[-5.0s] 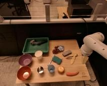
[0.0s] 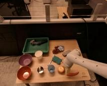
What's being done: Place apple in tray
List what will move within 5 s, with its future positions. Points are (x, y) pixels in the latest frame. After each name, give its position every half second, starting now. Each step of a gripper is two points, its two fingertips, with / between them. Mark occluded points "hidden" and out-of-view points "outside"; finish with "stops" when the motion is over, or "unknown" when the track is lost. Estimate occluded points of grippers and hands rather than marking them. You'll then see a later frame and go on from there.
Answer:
yellow-red apple: (61, 69) (61, 69) (61, 69) (61, 69) (61, 69) (62, 68) (62, 68) (62, 68) stops
long red pepper: (72, 74) (72, 74) (73, 74) (73, 75) (73, 75) (73, 75) (73, 76) (73, 76) stops
robot's right gripper: (66, 73)/(61, 62) (65, 73)/(60, 62) (65, 74)/(60, 63) (65, 73)/(60, 63) (64, 72)/(60, 64) (63, 70)/(61, 67) (63, 69)/(62, 67) (63, 70)/(62, 67) (63, 69)/(62, 67) (63, 68)/(62, 67) (63, 67)/(63, 65)

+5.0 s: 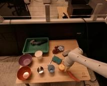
yellow-red apple: (62, 67) (60, 65) (59, 63) (58, 61) (56, 59) (55, 57) (54, 55) (52, 53) (51, 51) (49, 49) (48, 47)
robot's right gripper: (63, 67)/(63, 65) (62, 64)/(62, 63) (61, 61)/(60, 60) (58, 59)/(57, 57) (58, 58)/(56, 54) (56, 56)/(54, 51) (53, 51)/(53, 51) (53, 50)/(52, 49) (51, 48)/(51, 48) (50, 47)/(50, 47) (50, 46)/(49, 46)

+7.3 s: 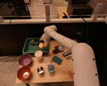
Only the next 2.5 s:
yellow-red apple: (42, 46) (43, 47) (44, 48) stops

